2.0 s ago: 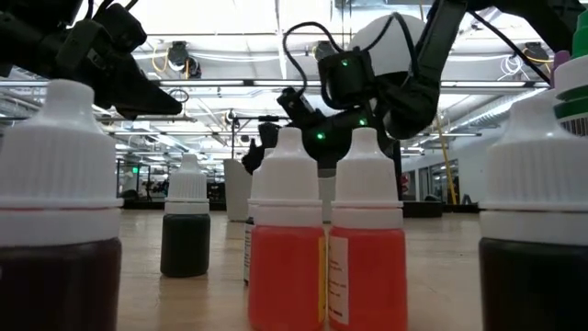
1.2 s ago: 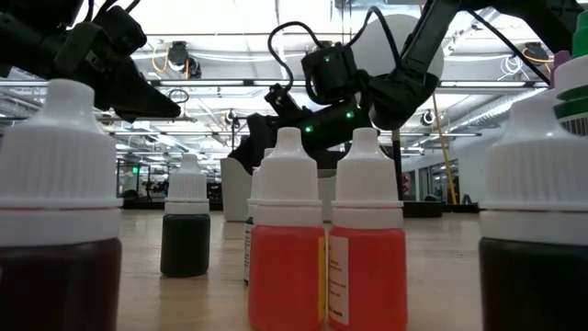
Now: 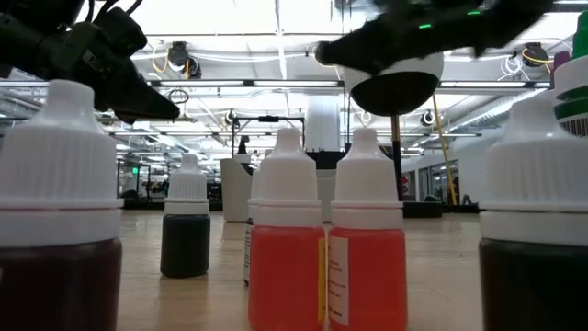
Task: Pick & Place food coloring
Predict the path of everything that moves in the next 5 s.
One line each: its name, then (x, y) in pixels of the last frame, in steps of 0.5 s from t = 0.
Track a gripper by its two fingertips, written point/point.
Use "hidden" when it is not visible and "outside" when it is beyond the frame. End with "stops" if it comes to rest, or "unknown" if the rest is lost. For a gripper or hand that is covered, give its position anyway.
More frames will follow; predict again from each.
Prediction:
robot's left gripper: (181, 113)/(180, 111) (186, 103)/(185, 102) (192, 95)/(191, 94) (170, 38)/(169, 37) (151, 52)/(150, 51) (137, 40)/(136, 38) (137, 42)/(136, 40) (137, 42)/(136, 40) (137, 46)/(136, 44) (137, 55)/(136, 53) (137, 55)/(136, 53)
robot's right gripper: (324, 52)/(324, 56) (409, 70)/(409, 70) (419, 58)/(419, 58) (427, 61)/(427, 62) (437, 63)/(437, 63) (446, 51)/(446, 51) (445, 58)/(445, 58) (444, 56)/(444, 56) outside outside outside

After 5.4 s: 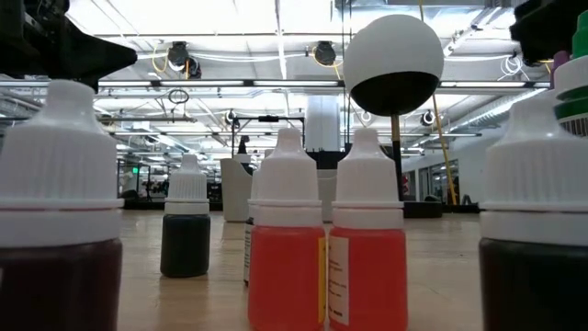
purple food coloring bottle: (562, 160) (562, 160) (562, 160) (562, 160) (562, 160) (561, 160) (553, 160) (511, 124) (432, 54) (354, 16) (293, 54)
robot's right gripper: outside/(510, 30) outside/(513, 73) outside/(513, 102) (586, 82)/(519, 102) (580, 86)/(524, 104) (575, 97)/(521, 114) (566, 103)/(527, 113) (529, 88)/(500, 97) (431, 6)/(419, 17) outside (295, 12)/(296, 21)

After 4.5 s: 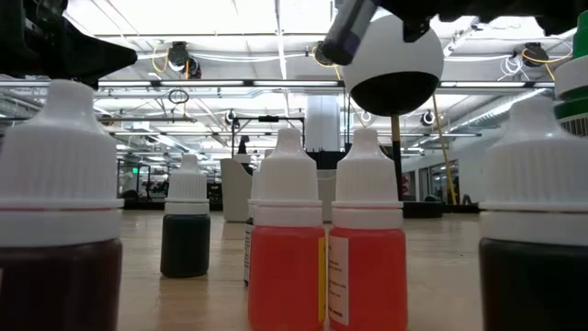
purple food coloring bottle: (354, 16) (293, 54) (266, 105) (260, 127) (257, 134) (254, 143) (250, 154) (244, 176) stops
robot's right gripper: outside (295, 12)/(296, 21) (269, 81)/(274, 87) (257, 106)/(262, 110) (257, 115)/(262, 118) (256, 117)/(261, 121) (250, 131)/(255, 134) (246, 155)/(252, 157) (245, 153)/(251, 155) (242, 149)/(248, 151) (237, 160)/(243, 163)

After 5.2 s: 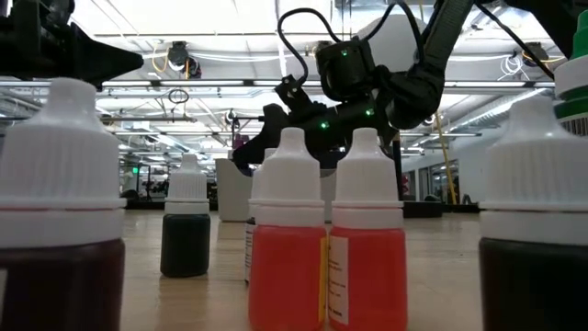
robot's left gripper: (145, 61)/(143, 59) (145, 61)/(143, 60) (145, 66)/(143, 65) (132, 117)/(132, 117) (153, 136)/(153, 136) (202, 167)/(202, 167) (232, 187)/(232, 188) (233, 192)/(232, 192) (232, 194)/(232, 194) (231, 197)/(230, 197) (232, 189)/(231, 189)
robot's right gripper: (238, 163)/(243, 165) (235, 160)/(245, 164) (242, 139)/(253, 143) (299, 127)/(303, 126) (324, 144)/(324, 144) (334, 156)/(334, 156) (334, 160)/(334, 160) (329, 175)/(329, 175) (329, 177)/(329, 177) (329, 178)/(329, 178) (324, 160)/(324, 160)

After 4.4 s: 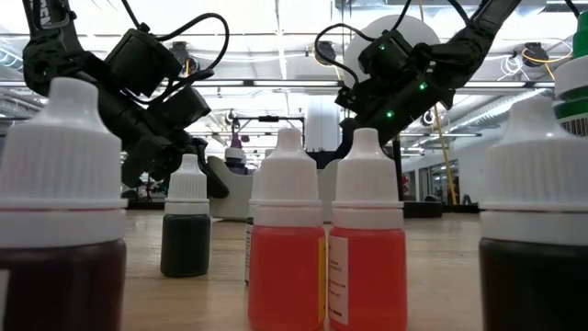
robot's left gripper: (231, 197)/(230, 197) (232, 191)/(232, 191) (230, 176)/(229, 177) (178, 183)/(177, 184) (191, 181)/(191, 182) (199, 191)/(199, 192) (201, 190)/(200, 190) (201, 189)/(201, 189) (192, 195)/(191, 196) (173, 184)/(173, 184) (172, 184)/(172, 184)
robot's right gripper: (329, 178)/(329, 178) (323, 165)/(323, 165) (325, 143)/(325, 143) (371, 130)/(371, 130) (363, 188)/(363, 188) (343, 193)/(343, 193) (336, 186)/(336, 186) (338, 188)/(338, 188) (361, 194)/(361, 194) (402, 116)/(402, 116) outside

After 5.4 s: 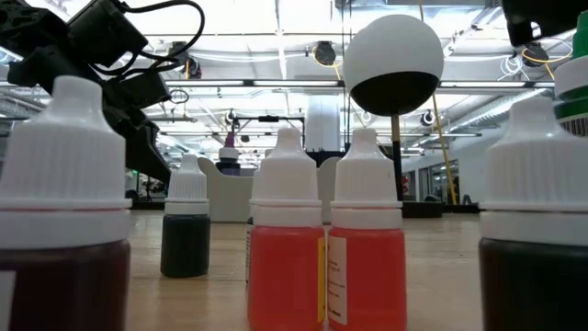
green food coloring bottle: (585, 152) (585, 152) (585, 152) (585, 152) (585, 152) (584, 152) (584, 152) (531, 114) (466, 67) (359, 23) (287, 41)
robot's right gripper: outside/(512, 2) outside/(492, 28) outside/(496, 45) outside/(493, 75) outside/(492, 92) outside/(498, 122) outside/(511, 104) outside/(530, 98) (465, 4)/(437, 22) outside (276, 18)/(276, 24)

